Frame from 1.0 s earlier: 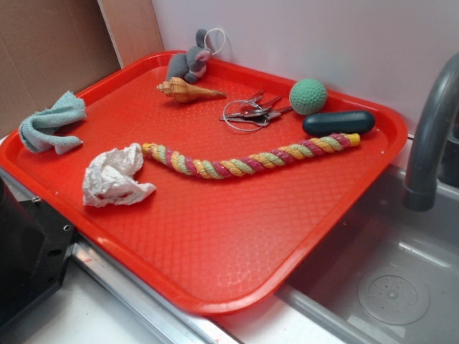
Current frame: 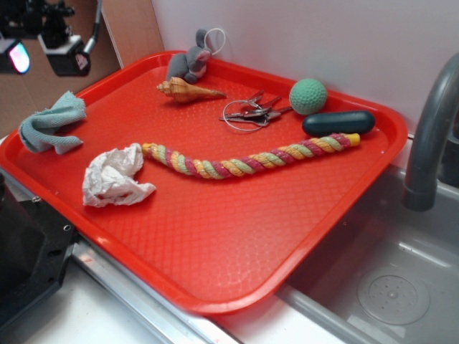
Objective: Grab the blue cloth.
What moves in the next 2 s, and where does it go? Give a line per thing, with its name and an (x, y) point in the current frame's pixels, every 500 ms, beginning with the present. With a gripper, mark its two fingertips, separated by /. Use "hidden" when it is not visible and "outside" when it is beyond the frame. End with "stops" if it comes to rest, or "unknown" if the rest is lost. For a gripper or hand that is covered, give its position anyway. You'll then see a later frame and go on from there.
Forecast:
light blue cloth: (52, 124) (52, 124) (47, 130) (43, 94) (39, 57)
robot's right gripper: (21, 70)/(72, 73) (16, 85)/(68, 82) (26, 126)/(75, 120) (55, 132)/(83, 129) (54, 47)/(67, 47)

